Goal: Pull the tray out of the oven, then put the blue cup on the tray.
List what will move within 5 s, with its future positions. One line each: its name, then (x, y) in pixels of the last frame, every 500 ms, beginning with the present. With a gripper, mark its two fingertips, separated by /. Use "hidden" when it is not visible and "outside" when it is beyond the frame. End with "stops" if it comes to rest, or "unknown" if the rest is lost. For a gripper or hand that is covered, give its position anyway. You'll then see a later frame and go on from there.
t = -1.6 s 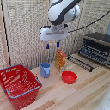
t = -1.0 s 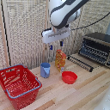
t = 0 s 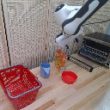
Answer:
dark metal oven tray: (99, 49) (99, 49) (99, 49) (99, 49) (99, 49) (99, 49) (99, 49) (99, 49) (99, 49) (98, 49) (96, 50)
gripper: (78, 42)/(70, 48) (79, 43)/(72, 49) (84, 43)/(78, 49) (88, 44)/(82, 51) (91, 45)/(85, 52) (97, 47)/(90, 53) (100, 48)/(93, 54) (100, 50)/(94, 55) (99, 51)/(97, 52) (98, 51)/(97, 52) (91, 53)/(91, 54)

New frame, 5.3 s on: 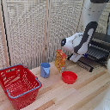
gripper: (88, 55)/(88, 55) (88, 54)/(86, 56) (88, 47)/(82, 53) (87, 42)/(81, 48) (88, 37)/(80, 43) (89, 34)/(80, 39) (87, 39)/(76, 43) (82, 44)/(72, 45) (72, 47)/(62, 46) (63, 52)/(53, 51) (62, 54)/(52, 53)

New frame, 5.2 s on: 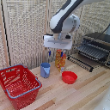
blue cup: (45, 70) (45, 70) (45, 70) (45, 70) (45, 70) (44, 68) (45, 61) (46, 49) (52, 39) (61, 33) (72, 30)
gripper: (62, 55)/(52, 54) (59, 62)/(49, 61) (57, 65)/(47, 65) (56, 65)/(47, 65) (53, 65)/(50, 65) (51, 65)/(51, 65) (51, 58)/(50, 58) (53, 46)/(52, 46) (58, 35)/(57, 35) (67, 27)/(66, 27) (79, 27)/(79, 27)

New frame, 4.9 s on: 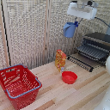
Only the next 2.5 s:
blue cup: (69, 30) (80, 31) (87, 33) (88, 37) (89, 41) (90, 44)
gripper: (77, 26)/(76, 26) (88, 27)/(88, 27) (96, 30)/(96, 30) (100, 33)/(100, 33) (99, 38)/(99, 38) (98, 42)/(97, 42)

